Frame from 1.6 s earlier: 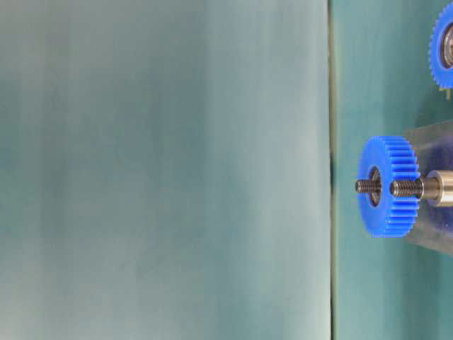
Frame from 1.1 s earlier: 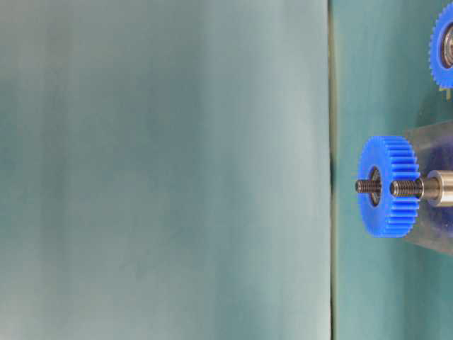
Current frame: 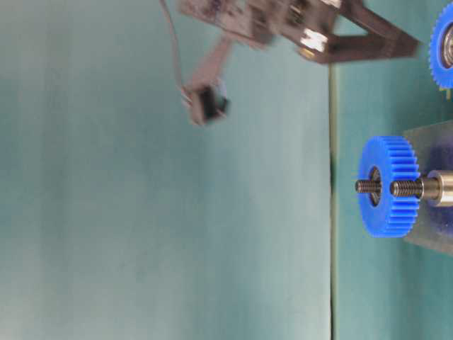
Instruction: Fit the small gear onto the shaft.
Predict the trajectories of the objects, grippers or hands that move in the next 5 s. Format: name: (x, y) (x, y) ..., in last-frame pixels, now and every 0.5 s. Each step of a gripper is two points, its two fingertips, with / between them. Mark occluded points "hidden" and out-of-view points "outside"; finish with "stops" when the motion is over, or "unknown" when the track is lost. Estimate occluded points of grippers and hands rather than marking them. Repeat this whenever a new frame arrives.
small blue gear: (450, 45) (450, 45) (450, 45) (450, 45) (390, 84) (382, 135) (392, 187) (394, 188) (413, 188) (412, 188) (408, 188)
robot's right gripper: (423, 49)/(397, 40) (446, 39)/(414, 31) outside/(430, 38) outside/(440, 41) (380, 80)/(371, 76) (351, 159)/(344, 152) (375, 178)/(365, 170) (379, 181)/(370, 172) (386, 187)/(371, 171) (358, 200)/(354, 193) (370, 204)/(370, 204)

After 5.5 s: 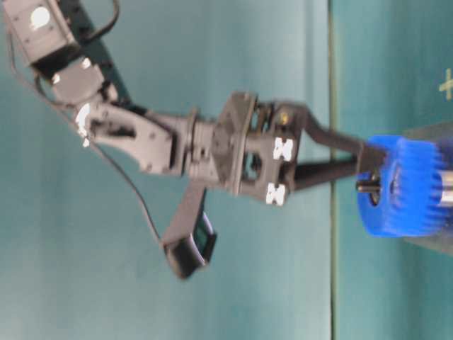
robot's right gripper: (384, 149)/(384, 149) (344, 150)/(344, 150) (375, 202)/(375, 202) (401, 96)/(400, 96) (357, 173)/(357, 173) (390, 148)/(390, 148) (366, 145)/(366, 144) (404, 176)/(404, 175) (380, 204)/(380, 203) (379, 202)/(379, 202) (412, 102)/(412, 101)

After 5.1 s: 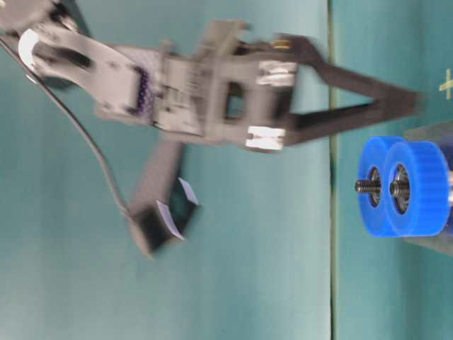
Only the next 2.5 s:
robot's right gripper: (398, 96)/(398, 96) (360, 77)/(360, 77) (329, 51)/(329, 51) (302, 37)/(302, 37) (313, 31)/(313, 31) unknown

